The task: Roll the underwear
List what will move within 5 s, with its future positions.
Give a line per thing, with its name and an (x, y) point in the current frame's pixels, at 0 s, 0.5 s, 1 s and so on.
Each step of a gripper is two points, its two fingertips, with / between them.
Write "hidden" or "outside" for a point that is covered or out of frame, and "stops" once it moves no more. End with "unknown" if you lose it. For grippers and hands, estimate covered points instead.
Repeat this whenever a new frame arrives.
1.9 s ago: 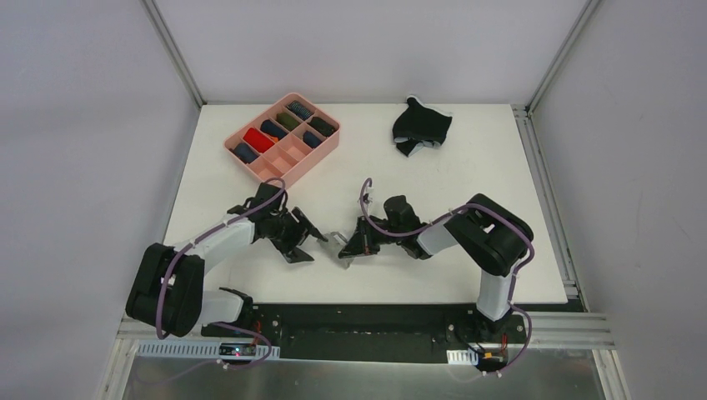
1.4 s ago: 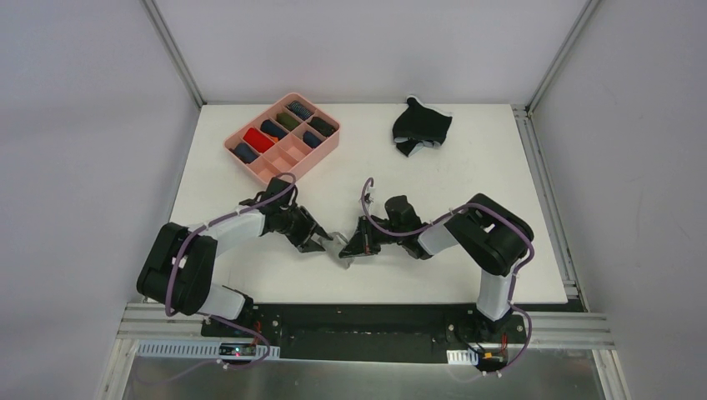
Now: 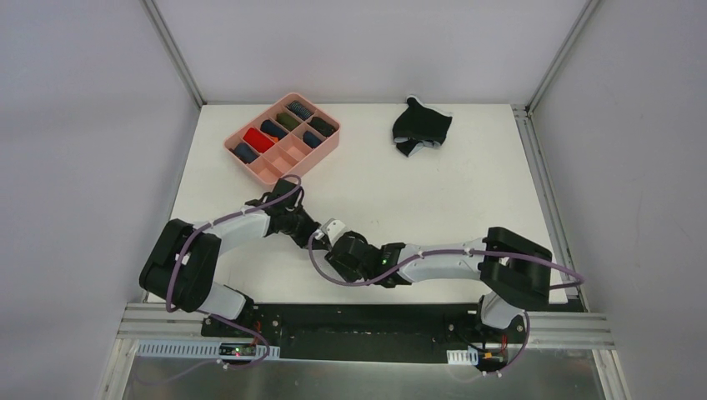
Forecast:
rolled gray underwear: (336, 248) (338, 248) (338, 249) (336, 251) (334, 253) (334, 253) (333, 252) (333, 252) (316, 250) (305, 252) (303, 254)
robot's left gripper: (332, 245)/(334, 243) (328, 241)/(331, 236) (322, 245)/(329, 236) (324, 244)/(328, 239) (320, 252)/(323, 247) (321, 254)/(324, 249) (322, 254)/(325, 249) (322, 254)/(325, 249) (318, 252)/(323, 247) (300, 257)/(316, 232) (299, 271)/(314, 246)
robot's right gripper: (342, 268)/(353, 257) (349, 254)/(350, 253) (347, 259)/(348, 258) (339, 261)/(339, 261) (338, 263)/(339, 263) (349, 261)/(360, 255) (338, 273)/(349, 254) (335, 272)/(344, 252) (338, 254)/(339, 254) (329, 256)/(329, 255) (321, 261)/(322, 261)

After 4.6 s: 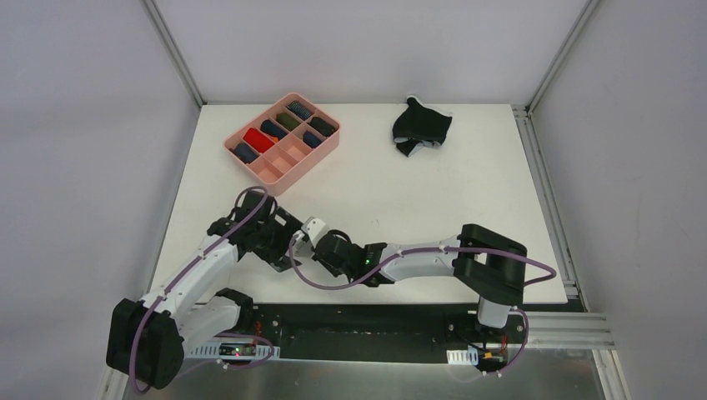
rolled gray underwear: (303, 253) (303, 255) (303, 255) (305, 239) (305, 219) (291, 202) (278, 184) (266, 169) (265, 171) (263, 173) (260, 175)
robot's left gripper: (299, 261)/(314, 235) (302, 268)/(314, 246) (307, 258)/(316, 243) (307, 248)/(311, 244) (297, 209)/(302, 205) (284, 148)/(288, 144) (266, 154)/(270, 150) (260, 169)/(265, 165) (262, 174)/(267, 171) (260, 177)/(265, 174) (254, 186)/(259, 182)
robot's right gripper: (327, 258)/(327, 257) (321, 261)/(322, 261) (321, 261)/(322, 261) (324, 275)/(339, 259) (346, 246)/(367, 232) (372, 239)/(395, 228) stops

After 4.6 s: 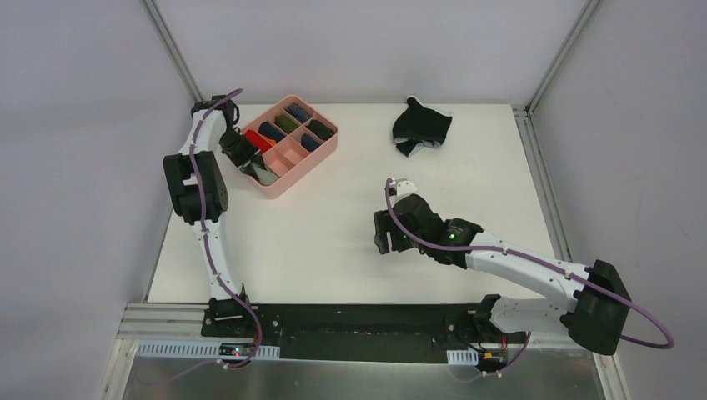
black underwear with white trim: (421, 126) (421, 126) (421, 126) (421, 126) (421, 126) (421, 126) (421, 126) (421, 126) (423, 133) (431, 165) (399, 211)
robot's left gripper: (258, 179)/(262, 176) (255, 186)/(259, 182) (248, 184)/(259, 175) (245, 174)/(252, 168) (244, 174)/(245, 174) (239, 170)/(243, 167) (280, 185)/(292, 180) (287, 202)/(302, 194) (287, 201)/(302, 194) (281, 202)/(296, 194) (267, 217)/(291, 206)
robot's right gripper: (376, 240)/(398, 232) (376, 240)/(398, 232) (376, 240)/(398, 233) (376, 240)/(398, 233) (376, 242)/(397, 235) (398, 189)/(428, 193) (439, 131)/(460, 152) (437, 132)/(446, 147) (446, 123)/(446, 123) (444, 94)/(444, 94) (346, 225)/(369, 222)

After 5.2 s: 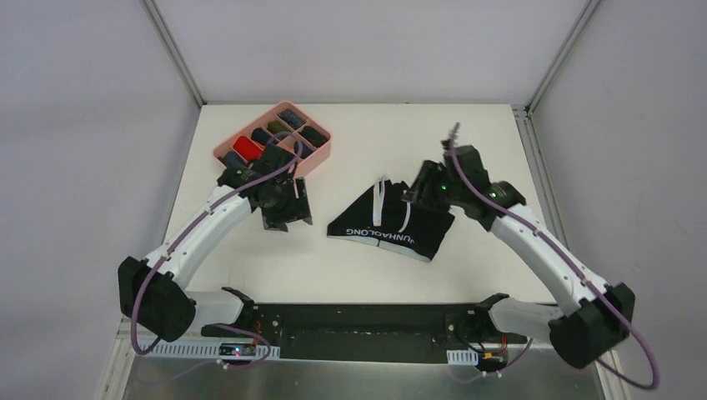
black underwear with white trim: (391, 221) (393, 219) (393, 219) (398, 192) (403, 165) (405, 150) (396, 192) (390, 220) (388, 220) (389, 222) (393, 229)
robot's left gripper: (287, 227)/(310, 221) (314, 236)/(333, 236) (325, 231)/(334, 231) (330, 229)/(331, 229) (346, 191)/(346, 191) (348, 170)/(348, 169) (332, 214)/(343, 206) (352, 227)/(353, 226) (339, 243)/(341, 243) (347, 223)/(348, 223) (354, 227)/(355, 226)
robot's right gripper: (403, 198)/(417, 203) (433, 244)/(442, 259) (431, 250)/(439, 268) (429, 252)/(432, 259) (447, 195)/(447, 195) (459, 168)/(459, 168) (446, 230)/(454, 243) (426, 231)/(427, 232) (422, 245)/(425, 249) (430, 226)/(434, 231) (410, 268)/(413, 272)

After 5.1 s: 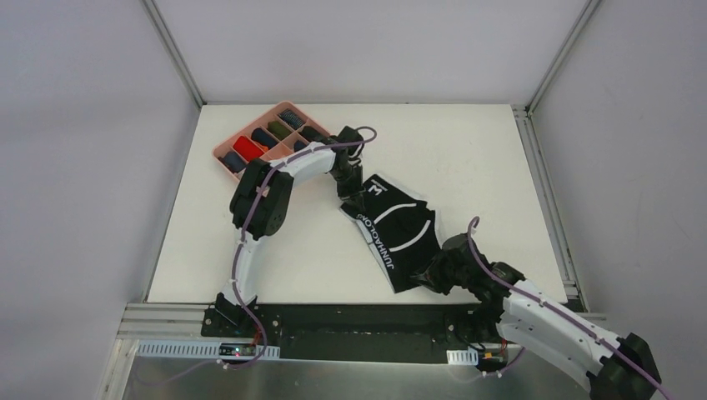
black underwear with white trim: (394, 231) (398, 230) (402, 230) (402, 230) (403, 230) (403, 231) (402, 230) (402, 230) (402, 230) (402, 226) (400, 213)
robot's left gripper: (363, 209)/(364, 208) (366, 215)/(368, 215) (366, 223)/(372, 222) (372, 223)/(378, 223) (374, 224)/(375, 224) (371, 226)/(376, 225) (372, 223)/(373, 223) (363, 214)/(371, 213) (391, 260)/(397, 264) (392, 257)/(396, 259) (382, 254)/(389, 258)
robot's right gripper: (413, 275)/(416, 279) (452, 245)/(459, 256) (448, 252)/(455, 263) (445, 254)/(452, 265) (445, 254)/(451, 265) (444, 253)/(450, 264) (443, 254)/(449, 265) (447, 262)/(453, 274) (448, 266)/(454, 279) (447, 261)/(453, 275) (449, 256)/(456, 270)

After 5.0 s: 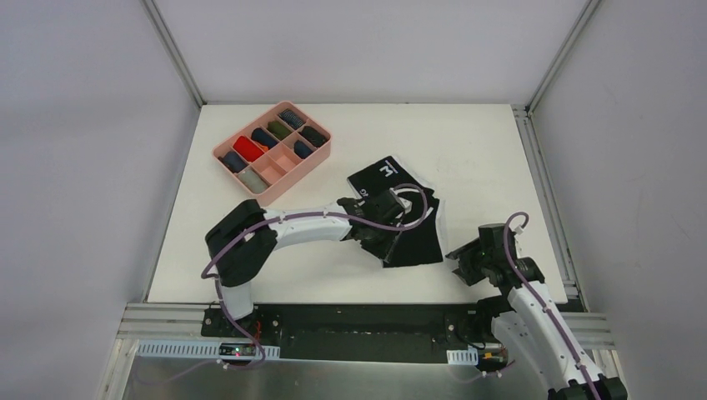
robot's left gripper: (382, 255)/(390, 259) (384, 262)/(389, 267) (385, 258)/(392, 267) (388, 261)/(393, 271) (391, 263)/(392, 264) (390, 265)/(390, 265) (392, 273)/(393, 274) (386, 256)/(387, 256) (371, 222)/(372, 222) (363, 213)/(364, 213) (357, 215)/(358, 215)
robot's right gripper: (448, 256)/(455, 270) (441, 253)/(445, 262) (439, 248)/(443, 257) (439, 249)/(443, 257) (439, 248)/(443, 257) (440, 253)/(441, 253) (449, 257)/(449, 257) (445, 224)/(445, 224) (427, 196)/(427, 196) (411, 178)/(411, 178) (397, 173)/(397, 173)

